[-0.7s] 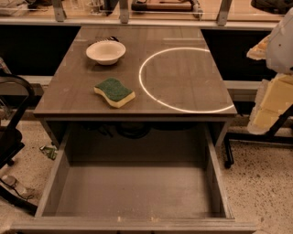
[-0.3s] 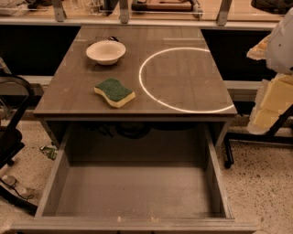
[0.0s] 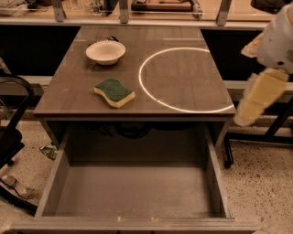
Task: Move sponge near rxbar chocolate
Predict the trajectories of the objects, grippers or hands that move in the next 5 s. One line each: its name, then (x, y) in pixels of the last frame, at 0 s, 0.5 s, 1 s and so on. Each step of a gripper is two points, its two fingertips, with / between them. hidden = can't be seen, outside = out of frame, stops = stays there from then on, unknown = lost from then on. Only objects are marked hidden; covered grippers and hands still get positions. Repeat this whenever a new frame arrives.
robot gripper: (241, 122)/(238, 117) (189, 83)/(189, 79) (163, 61)/(164, 57) (153, 53)/(154, 48) (142, 68)/(143, 63) (124, 89)/(127, 83) (111, 99)/(117, 91) (105, 104)/(113, 94) (105, 106)/(114, 95) (109, 101)/(115, 92) (111, 99)/(116, 90)

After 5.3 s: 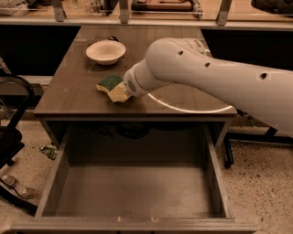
green and yellow sponge: (116, 88) (125, 70) (134, 53) (139, 39) (138, 31) (137, 27) (136, 28) (136, 30) (139, 34) (144, 36) (145, 37)
robot gripper: (112, 98)/(116, 90) (121, 81)/(125, 72) (131, 63)/(134, 55) (136, 48)/(139, 40) (134, 39)/(138, 32) (133, 34)/(137, 27) (131, 35)/(136, 28) (130, 37)/(136, 30) (132, 39)/(138, 33) (136, 40)/(143, 35) (137, 42)/(145, 37)

